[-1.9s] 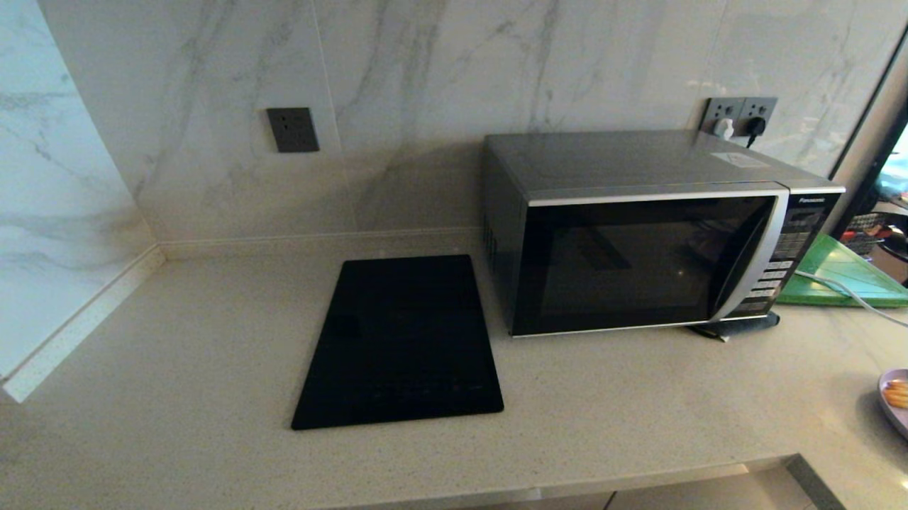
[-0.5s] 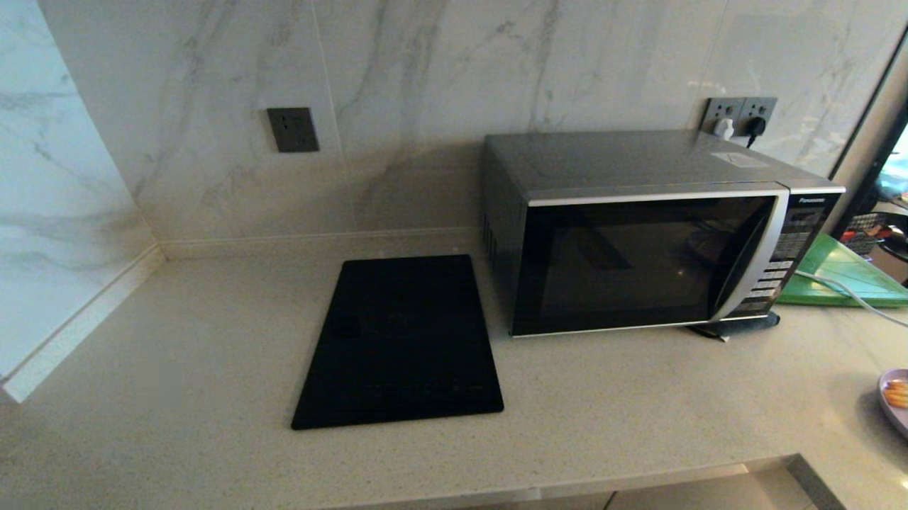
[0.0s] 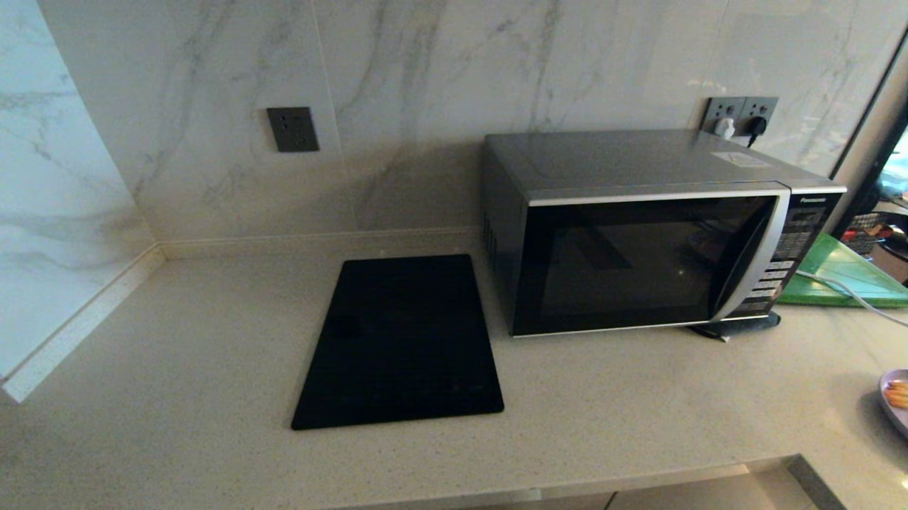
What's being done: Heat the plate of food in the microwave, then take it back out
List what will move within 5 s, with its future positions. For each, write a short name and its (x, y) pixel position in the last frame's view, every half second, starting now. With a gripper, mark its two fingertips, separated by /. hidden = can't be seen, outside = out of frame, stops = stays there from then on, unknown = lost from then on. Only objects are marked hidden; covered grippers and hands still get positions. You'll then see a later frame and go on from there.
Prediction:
robot's right gripper: outside outside outside (834, 267)/(837, 267) (786, 269)/(838, 276) (764, 275)/(849, 284) (741, 276)/(825, 294) (753, 271)/(839, 292) (747, 276)/(833, 294) (737, 280)/(821, 297) (745, 282)/(826, 301)

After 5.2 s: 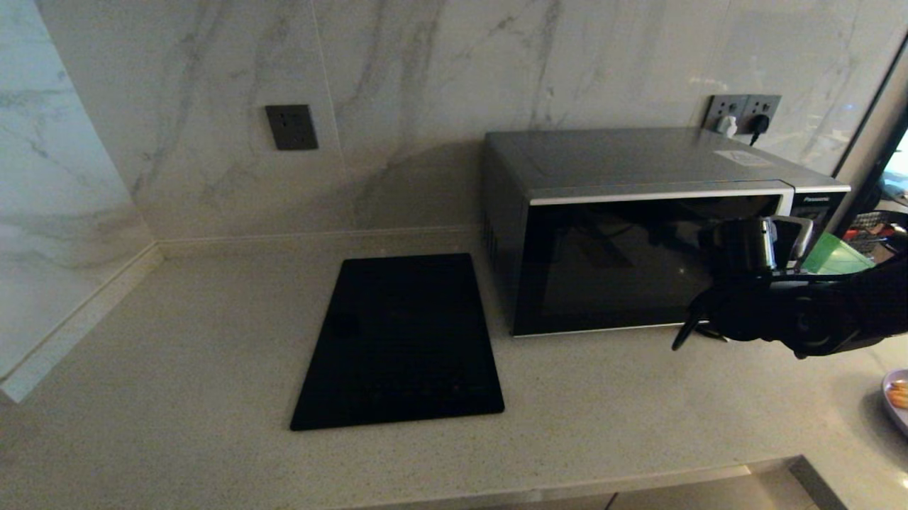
black microwave door with silver handle: (640, 261) (640, 261) (640, 261) (640, 261) (640, 261) (640, 261) (644, 261) (649, 263) (654, 267) (657, 269) (661, 271)
robot's right gripper: (740, 283)/(819, 304) (741, 282)/(818, 303) (737, 276)/(811, 297) (743, 273)/(817, 294) (745, 272)/(819, 293) (749, 267)/(823, 288) (758, 270)/(811, 285) (779, 278)/(791, 281) (792, 281)/(804, 284) stops

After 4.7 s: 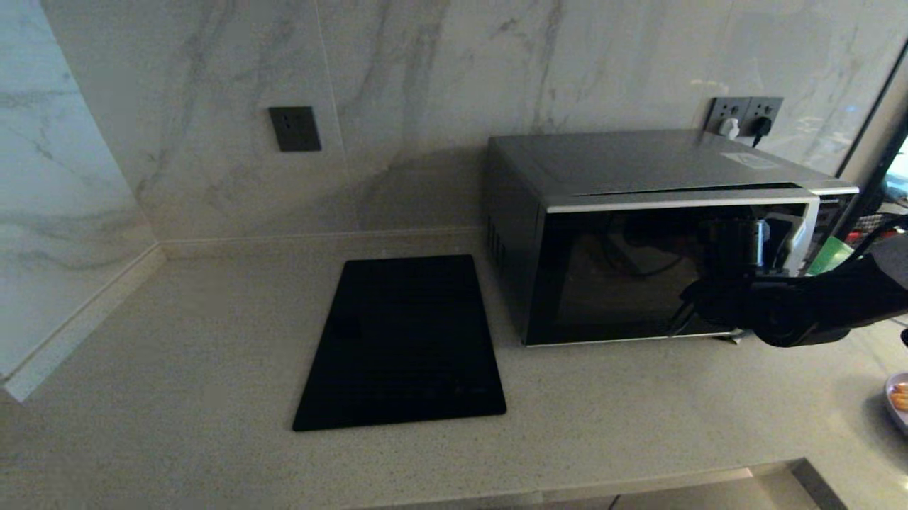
robot's right gripper: (799, 284)/(810, 288) (796, 288)/(808, 292) (793, 292)/(806, 295) (784, 294)/(797, 297) (756, 288)/(813, 303) (762, 262)/(843, 283) (821, 196)/outside (819, 199)/outside (773, 192)/(860, 203) (819, 160)/(854, 171) (825, 136)/(826, 137)

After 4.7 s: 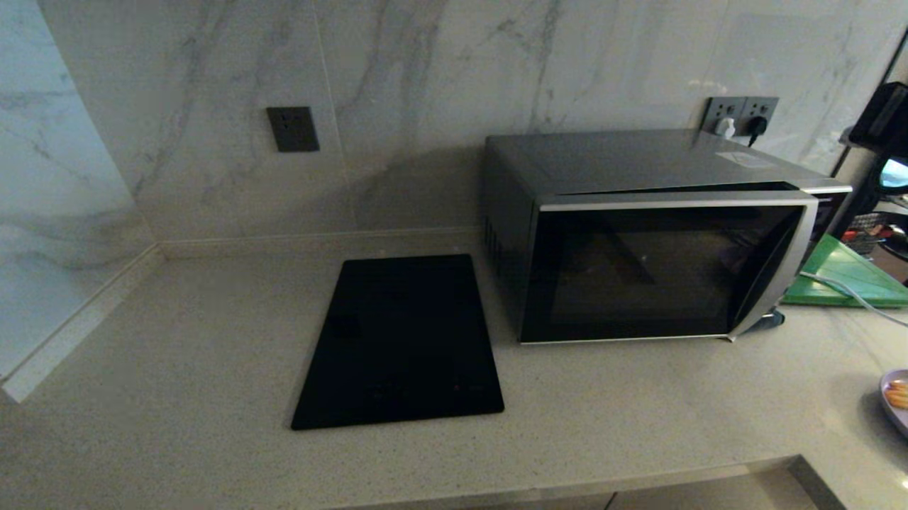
robot's right gripper: (846, 144)/(848, 145) (806, 141)/(808, 142) (804, 160)/(806, 161) (808, 184)/(810, 185) (790, 189)/(791, 190) (787, 180)/(788, 181) (780, 189)/(782, 190) (794, 188)/(796, 189) (812, 192)/(813, 193) (809, 172)/(811, 173) (783, 196)/(785, 197)

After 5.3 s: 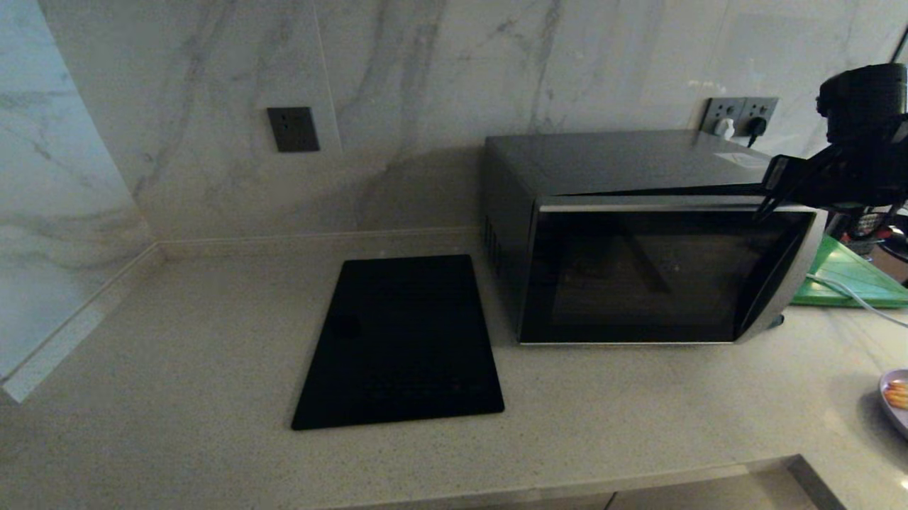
black microwave door with silver handle: (660, 272) (670, 279) (695, 296) (713, 316) (721, 340) (715, 354) (708, 367) (697, 378) (687, 389) (669, 397) (645, 403)
robot's right gripper: (782, 206)/(784, 206) (796, 211)/(798, 212) (807, 229)/(810, 230) (828, 254)/(830, 254) (833, 290)/(836, 290) (852, 294)/(856, 295) (856, 288)/(860, 288) (820, 308)/(823, 308) (781, 322)/(783, 322) (743, 326)/(746, 326) (857, 288)/(861, 288)

